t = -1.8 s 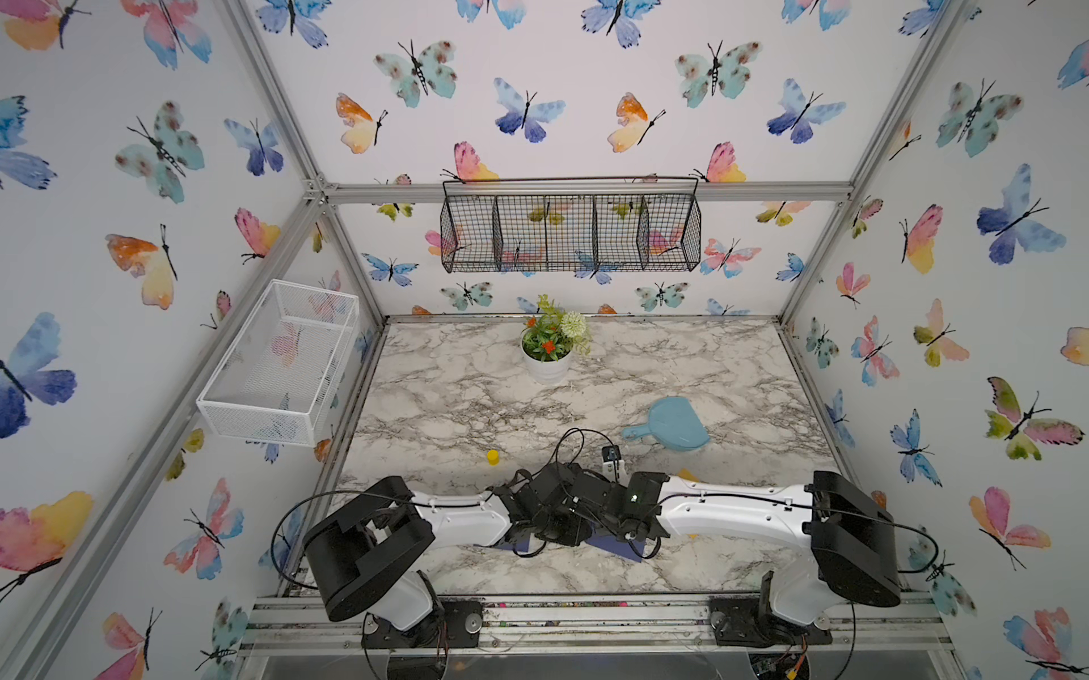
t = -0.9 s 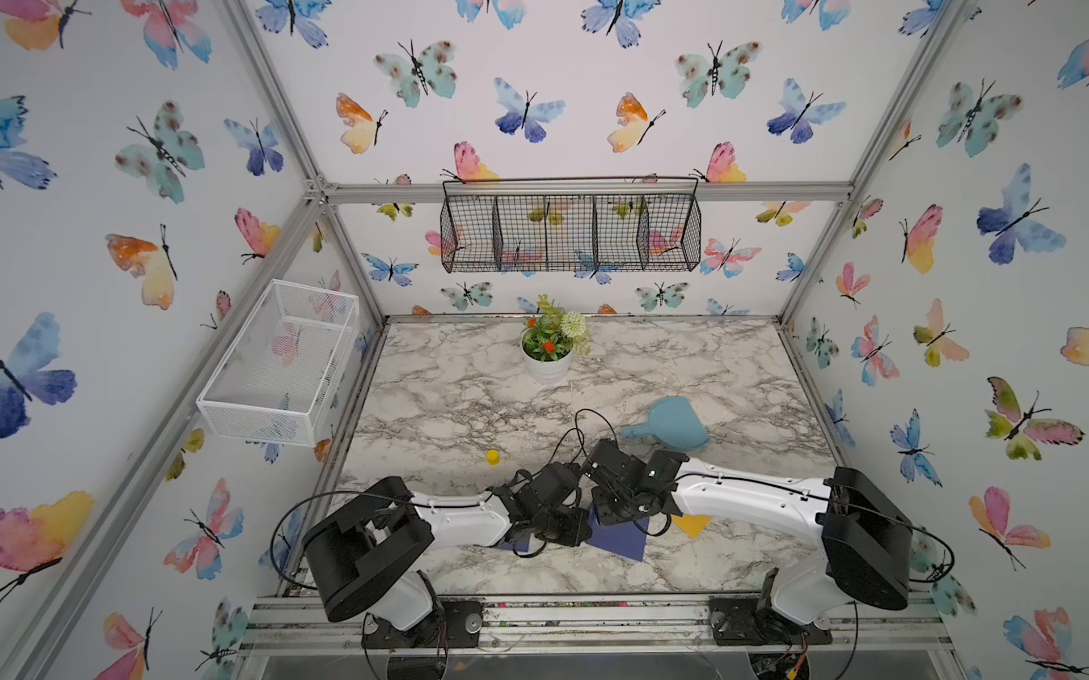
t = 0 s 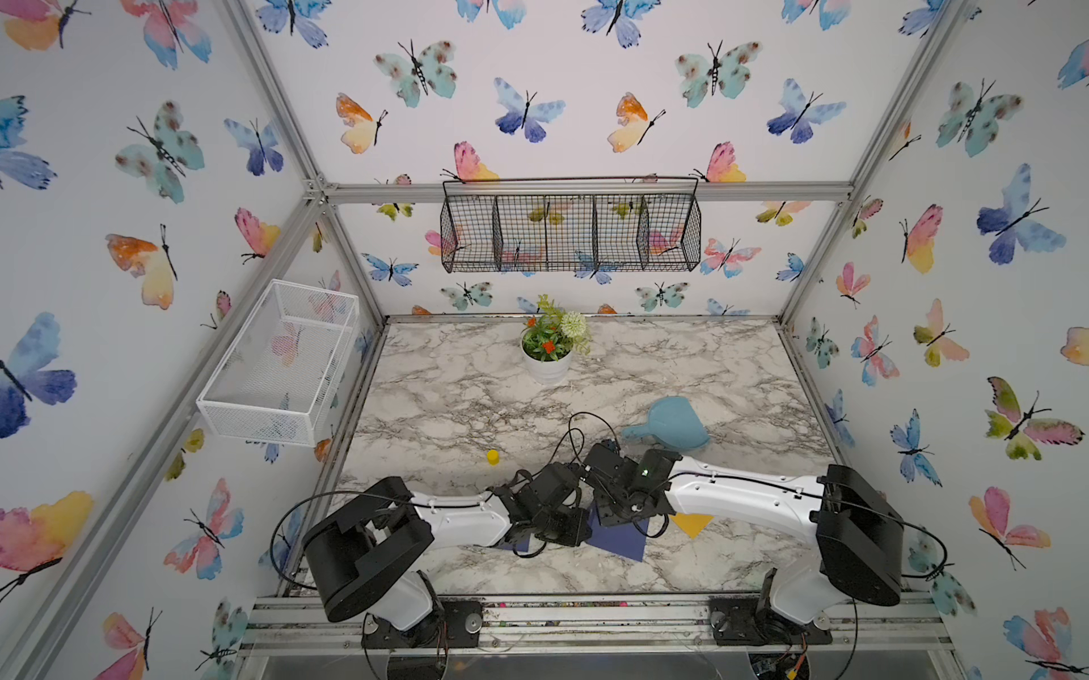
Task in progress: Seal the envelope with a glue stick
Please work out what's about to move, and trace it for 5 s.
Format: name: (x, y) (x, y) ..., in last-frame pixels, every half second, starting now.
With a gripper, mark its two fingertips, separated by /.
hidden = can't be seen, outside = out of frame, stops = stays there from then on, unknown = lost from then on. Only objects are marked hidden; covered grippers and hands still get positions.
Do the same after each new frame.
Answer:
robot's left gripper: (590, 534)/(590, 534) (589, 535)/(589, 535) (589, 535)/(589, 535) (589, 535)/(589, 535) (589, 535)/(589, 535) (589, 535)/(589, 535) (586, 536)/(586, 536) (577, 534)/(578, 534) (571, 523)/(587, 527) (574, 508)/(577, 509) (576, 517)/(578, 518)
robot's right gripper: (610, 511)/(622, 508) (608, 516)/(619, 514) (603, 520)/(614, 518) (605, 520)/(616, 517) (606, 518)/(618, 516) (610, 519)/(621, 517) (605, 518)/(616, 515) (625, 475)/(637, 475) (648, 459)/(660, 460) stops

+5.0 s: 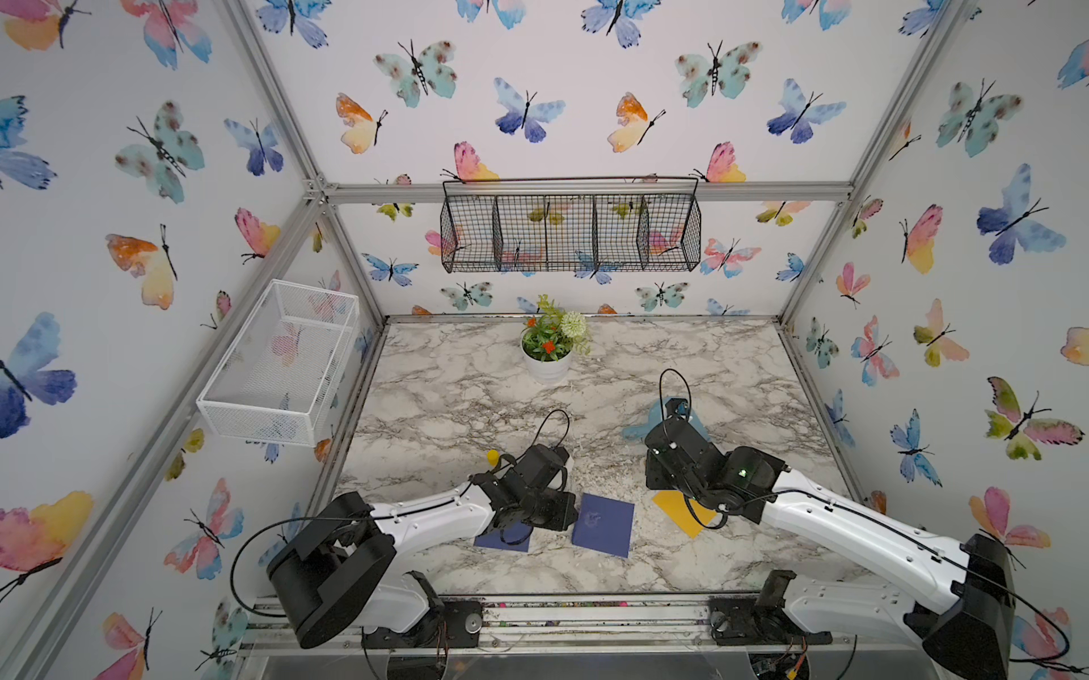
robot's left gripper: (576, 517)/(578, 518) (583, 518)/(584, 518) (586, 523)/(587, 523) (586, 525)/(588, 526) (593, 525)/(594, 525) (600, 523)/(600, 523) (595, 516)/(596, 517) (586, 514)/(587, 514) (588, 525)/(588, 525) stops

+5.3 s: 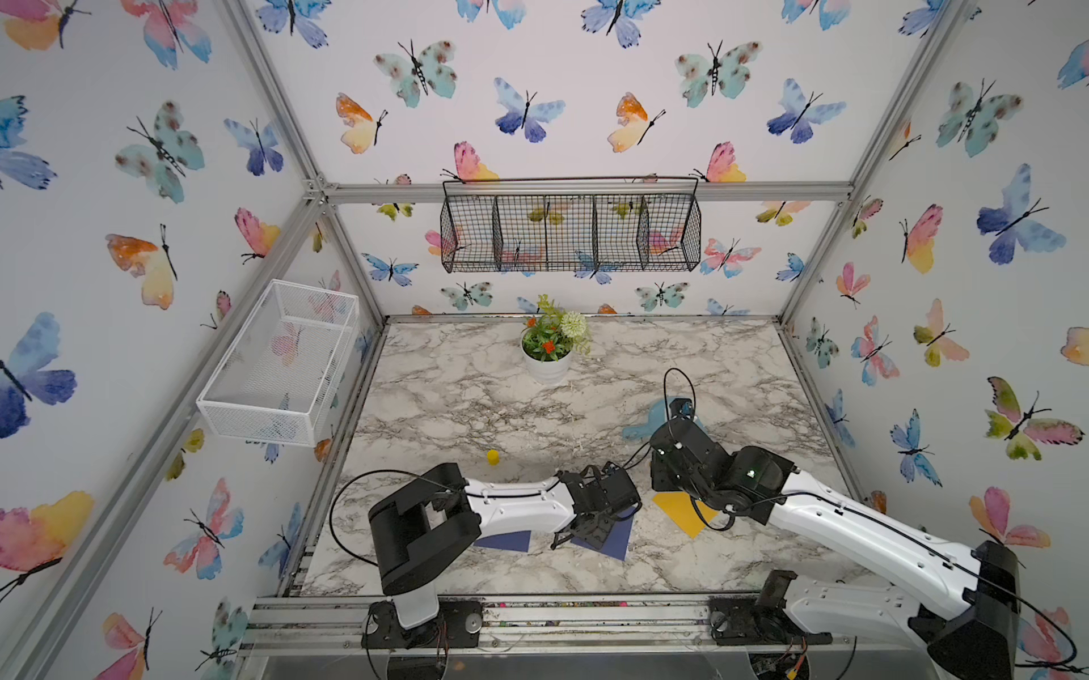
navy blue envelope: (604, 525) (604, 524) (604, 524) (604, 524) (604, 524) (604, 524) (604, 524) (607, 523) (611, 520) (614, 516) (616, 503)
robot's left gripper: (588, 524)/(590, 525) (590, 516)/(592, 517) (595, 517)/(595, 518) (595, 516)/(595, 516) (598, 508)/(598, 508) (598, 515)/(598, 515) (597, 510)/(598, 510) (591, 525)/(591, 525) (595, 515)/(597, 516) (598, 510)/(602, 512) (603, 489)/(606, 492)
robot's right gripper: (656, 459)/(668, 459) (665, 456)/(677, 456) (666, 456)/(679, 456) (665, 452)/(678, 452) (665, 451)/(677, 451) (665, 451)/(677, 451) (665, 451)/(677, 451) (665, 451)/(678, 451) (666, 452)/(679, 452) (698, 446)/(712, 448) (700, 444)/(714, 446)

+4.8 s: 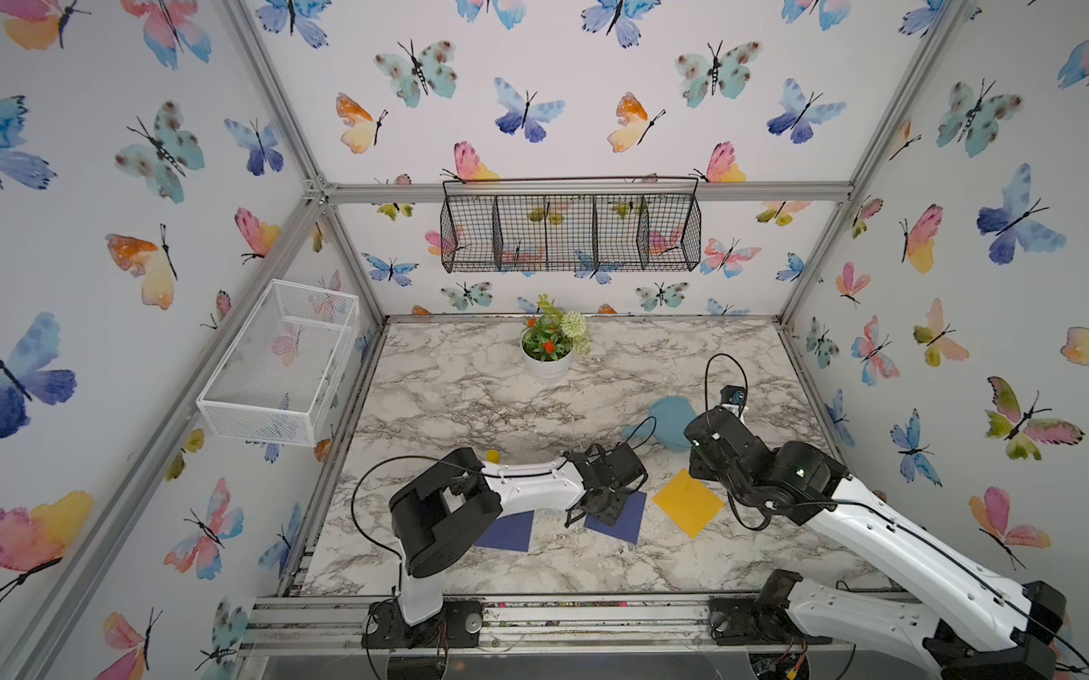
navy blue envelope: (616, 512) (616, 490) stops
navy blue envelope: (505, 522) (505, 522) (505, 522) (505, 522) (505, 522) (513, 520) (523, 517) (532, 514) (549, 522) stops
robot's left gripper: (601, 502)/(605, 505) (598, 478)/(603, 481) (553, 457)/(560, 461) (502, 472)/(506, 481) (515, 469)/(521, 486) (523, 485)/(528, 503) (519, 492)/(524, 506) (532, 486)/(532, 487) (538, 501)/(539, 502) (537, 495)/(551, 498) (529, 517)/(543, 519)
robot's right gripper: (701, 444)/(715, 446) (686, 442)/(699, 444) (656, 438)/(668, 439) (653, 425)/(665, 424) (656, 423)/(667, 423) (658, 422)/(669, 422) (658, 422)/(669, 422) (659, 423)/(670, 422) (659, 422)/(670, 422) (659, 422)/(670, 422) (647, 430)/(658, 430)

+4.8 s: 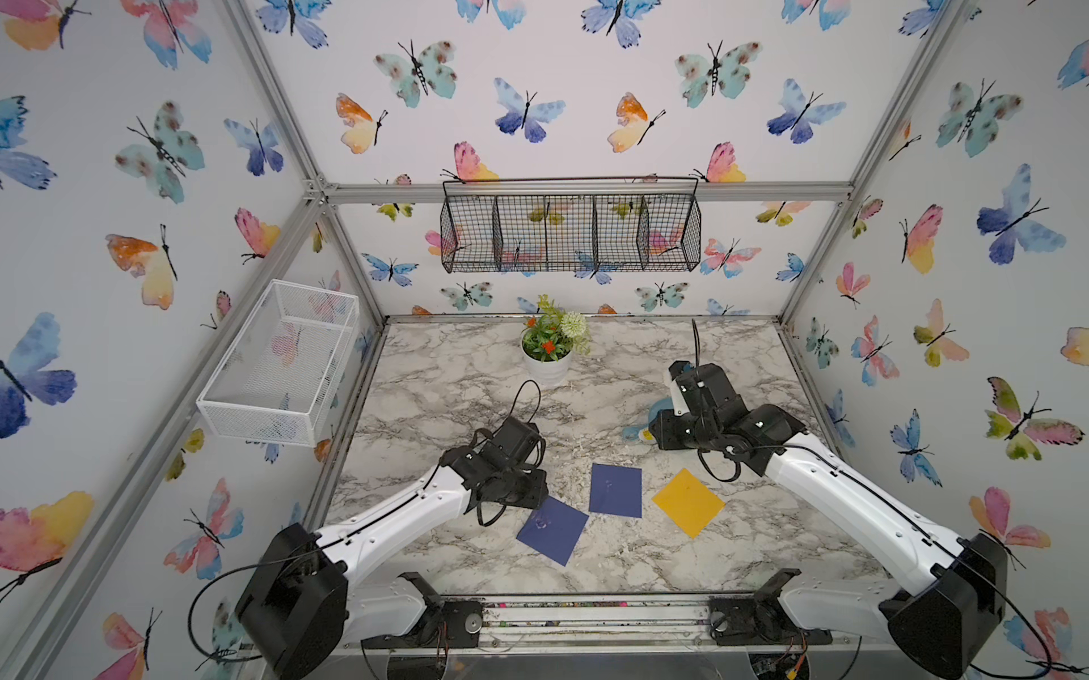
glue stick: (648, 437) (645, 440) (634, 450) (614, 466) hidden hidden hidden hidden hidden hidden hidden
robot's left gripper: (535, 493)/(549, 495) (515, 532)/(531, 532) (527, 532)/(531, 532) (534, 538)/(535, 538) (539, 543)/(540, 543) stops
robot's right gripper: (652, 426)/(663, 426) (646, 431)/(657, 431) (644, 432)/(655, 432) (605, 471)/(615, 470) (564, 505)/(575, 501) (553, 515)/(564, 510) (553, 518)/(564, 511) stops

